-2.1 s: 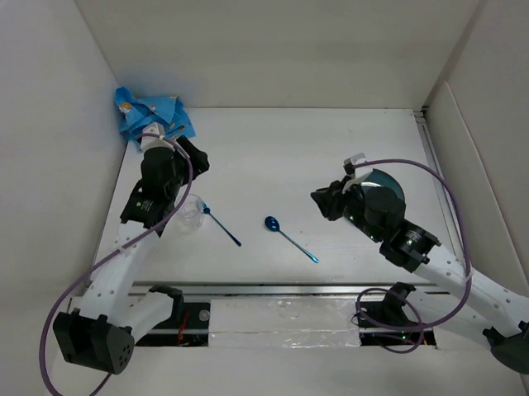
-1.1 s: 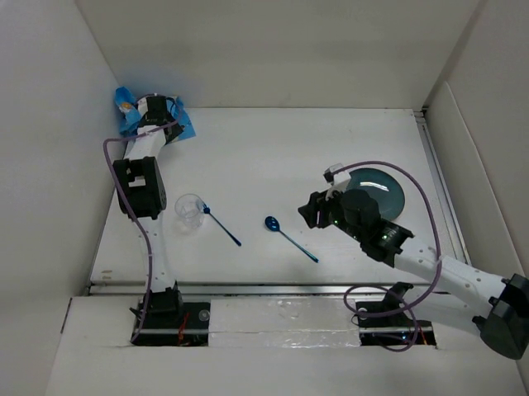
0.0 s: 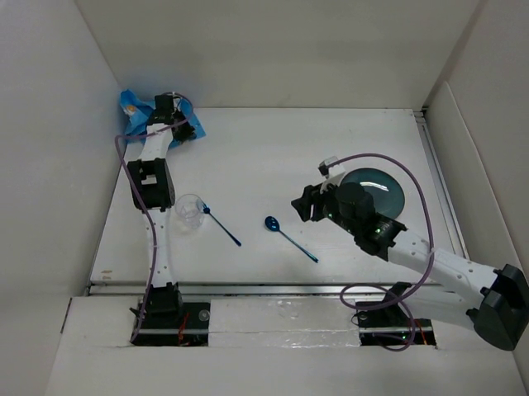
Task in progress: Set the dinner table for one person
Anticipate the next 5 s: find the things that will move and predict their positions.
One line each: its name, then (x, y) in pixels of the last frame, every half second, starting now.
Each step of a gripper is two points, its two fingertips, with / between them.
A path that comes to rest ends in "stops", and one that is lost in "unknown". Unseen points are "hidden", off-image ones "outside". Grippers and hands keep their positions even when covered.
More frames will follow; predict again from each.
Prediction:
blue patterned placemat: (161, 120) (208, 141) (234, 146) (234, 146) (234, 146) (237, 140) (236, 128) (228, 129) (257, 151) (251, 158) (251, 156)
robot's left gripper: (195, 137)/(197, 136) (258, 154)/(260, 153) (232, 136)/(245, 130) (231, 152)/(245, 146) (238, 148)/(248, 144) (247, 130)/(249, 129) (221, 64)/(223, 64) (231, 38)/(233, 38) (299, 111)/(307, 109) (244, 132)/(260, 127) (219, 178)/(236, 170)
robot's right gripper: (291, 201)/(304, 195) (293, 196)/(306, 191) (305, 199)/(313, 197) (300, 203)/(312, 200) (293, 200)/(305, 198) (289, 186)/(302, 185) (286, 178)/(300, 176) (284, 162)/(303, 155) (295, 157)/(318, 154) (292, 183)/(304, 183) (269, 176)/(283, 177)

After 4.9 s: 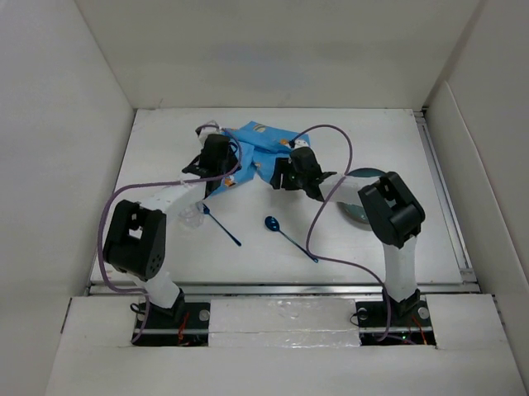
blue patterned placemat: (251, 156) (249, 155) (275, 169) (282, 172) (288, 162) (263, 132) (268, 143) (271, 147) stops
robot's left gripper: (226, 164)/(236, 160) (217, 182)/(236, 173) (229, 196)/(247, 188) (253, 192)/(256, 191) (240, 162)/(242, 161) (197, 68)/(199, 66) (195, 98)/(206, 94) (214, 126)/(216, 125) (203, 160)/(213, 158) (201, 174)/(212, 173) (206, 173)/(208, 172)
robot's right gripper: (272, 181)/(286, 181) (273, 172)/(273, 172) (315, 138)/(315, 138) (312, 144)/(312, 144) (320, 130)/(320, 130) (342, 110)/(342, 110) (317, 167)/(317, 167) (321, 167)/(321, 167) (327, 160)/(327, 160) stops

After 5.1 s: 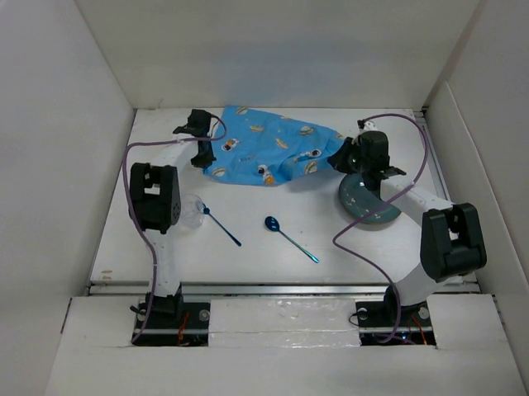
blue patterned placemat: (272, 147) (273, 163) (270, 167) (271, 168) (274, 156) (272, 134) (268, 110) (271, 116) (271, 142) (272, 145) (273, 149)
robot's left gripper: (205, 166)/(206, 165) (197, 111)/(199, 111) (201, 121)/(203, 121) (201, 123)/(203, 123) (200, 111)/(202, 110) (176, 57)/(178, 56) (178, 65)/(180, 64) (193, 126)/(194, 125) (197, 164)/(199, 163) (192, 174)/(194, 173) (191, 183)/(202, 176)
robot's right gripper: (327, 160)/(327, 160) (314, 199)/(322, 201) (306, 215)/(315, 215) (309, 211)/(310, 211) (326, 171)/(326, 171) (391, 93)/(391, 93) (363, 58)/(363, 58) (349, 143)/(349, 143) (344, 167)/(344, 167) (351, 173)/(351, 173) (354, 174)/(359, 176)

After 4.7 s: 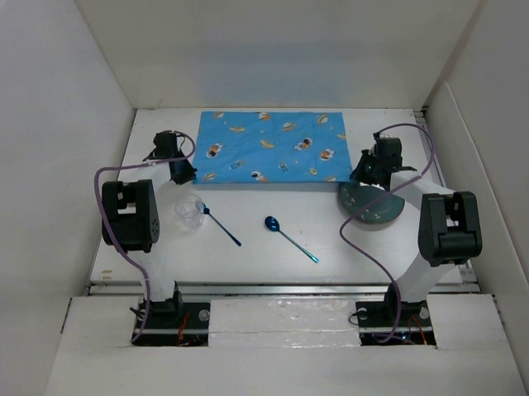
dark green plate: (371, 196) (371, 196) (371, 196) (371, 196) (374, 193) (401, 176) (321, 154) (277, 139) (267, 147) (266, 152) (266, 152)
robot's left gripper: (193, 177)/(195, 176) (185, 165)/(195, 158) (209, 160)/(211, 160) (221, 183)/(225, 183) (222, 185)/(226, 185) (222, 185)/(225, 185) (220, 184)/(226, 185) (219, 184)/(226, 184) (219, 184)/(225, 184) (216, 183)/(223, 182) (205, 168)/(207, 168)
robot's right gripper: (352, 176)/(352, 176) (361, 166)/(371, 169) (404, 199)/(418, 215) (394, 207)/(401, 217) (396, 205)/(397, 206) (438, 188)/(438, 188) (342, 150)/(342, 150) (297, 136)/(297, 136) (290, 150)/(290, 150) (295, 139)/(303, 147) (256, 177)/(256, 177)

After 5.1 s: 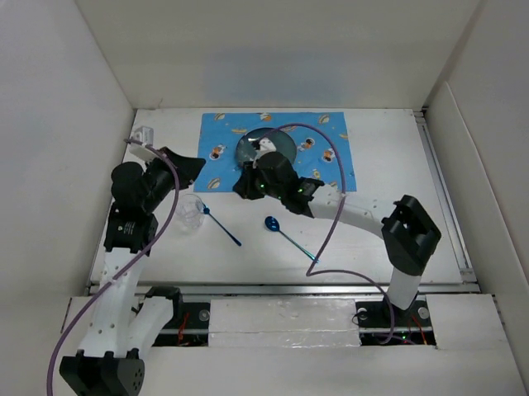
clear plastic cup: (189, 211) (189, 211) (191, 196) (264, 135) (324, 117) (328, 122) (334, 125) stops
blue metallic spoon: (290, 238) (290, 238) (290, 238) (290, 238) (290, 238) (290, 238) (290, 238) (290, 238) (289, 239) (285, 240) (289, 228)
robot's left gripper: (201, 159)/(203, 158) (178, 126)/(188, 126) (184, 130)/(194, 132) (203, 154)/(219, 160) (202, 181)/(220, 186) (194, 186)/(213, 190) (195, 186)/(215, 189) (202, 187)/(210, 188) stops
robot's right gripper: (235, 186)/(239, 186) (193, 197)/(205, 193) (200, 199)/(200, 199) (288, 104)/(288, 104) (335, 115)/(335, 115) (343, 119)/(343, 119) (346, 122)/(349, 123) (350, 125)/(352, 126) (289, 213)/(302, 211) (282, 243)/(294, 239) (286, 237)/(286, 237)

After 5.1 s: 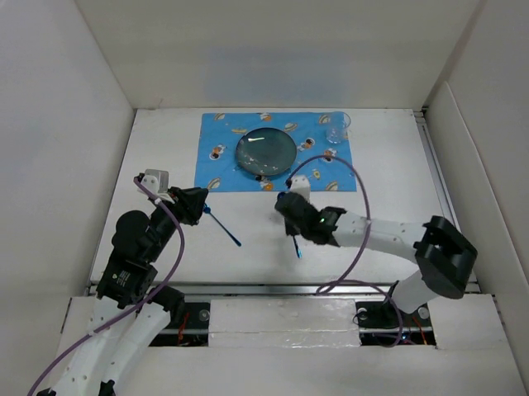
blue metallic spoon: (290, 224) (311, 142) (313, 149) stops
blue metallic fork: (220, 224) (220, 224) (220, 224) (220, 224) (220, 224) (217, 225) (209, 230) (201, 235) (207, 200) (221, 139) (222, 161)
robot's left gripper: (202, 187)/(207, 188) (201, 188)/(207, 189) (201, 188)/(208, 189) (202, 188)/(209, 189) (193, 186)/(200, 187) (166, 185)/(174, 186) (166, 187)/(175, 187) (166, 187)/(175, 187) (165, 187)/(174, 188) (170, 186)/(179, 187) (171, 186)/(180, 187)
robot's right gripper: (291, 221)/(291, 221) (312, 138)/(312, 138) (317, 150)/(317, 150) (311, 153)/(321, 154) (256, 161)/(257, 161) (206, 222)/(216, 217) (209, 228)/(219, 223) (196, 237)/(203, 233) (206, 215)/(206, 215) (223, 138)/(223, 138) (223, 159)/(223, 159)

